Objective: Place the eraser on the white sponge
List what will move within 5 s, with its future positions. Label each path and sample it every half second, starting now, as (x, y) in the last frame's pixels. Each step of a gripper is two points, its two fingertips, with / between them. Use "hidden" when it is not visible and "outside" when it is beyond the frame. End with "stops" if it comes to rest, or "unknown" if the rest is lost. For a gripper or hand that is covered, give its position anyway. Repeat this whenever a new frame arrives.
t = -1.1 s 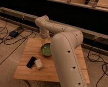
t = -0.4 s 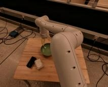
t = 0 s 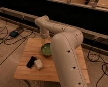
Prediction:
robot's right gripper: (43, 46)/(49, 41) (43, 46)/(49, 41) (43, 46)/(49, 41) (43, 46)/(49, 41) (41, 47)/(47, 42) (33, 55)/(40, 50) (28, 61)/(36, 55) (28, 61)/(36, 57) (29, 61)/(36, 57) (29, 61)/(37, 58) (29, 61)/(38, 58)

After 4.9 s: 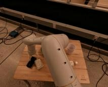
black eraser: (31, 62) (31, 63) (31, 63) (30, 64) (30, 63) (30, 63) (29, 62) (32, 59) (35, 59) (37, 61) (37, 62)
robot's right gripper: (30, 61)/(38, 58) (29, 62)/(38, 59) (31, 62)/(35, 60) (31, 61)/(32, 60) (32, 59)/(33, 59) (31, 58)/(32, 58) (30, 58)/(31, 58) (34, 55)/(34, 55) (36, 55)/(37, 55) (38, 57)/(39, 57) (38, 58)/(39, 58)

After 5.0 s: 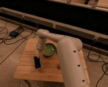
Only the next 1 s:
robot's right gripper: (38, 58)/(39, 58) (36, 59)/(42, 58) (34, 59)/(44, 57)

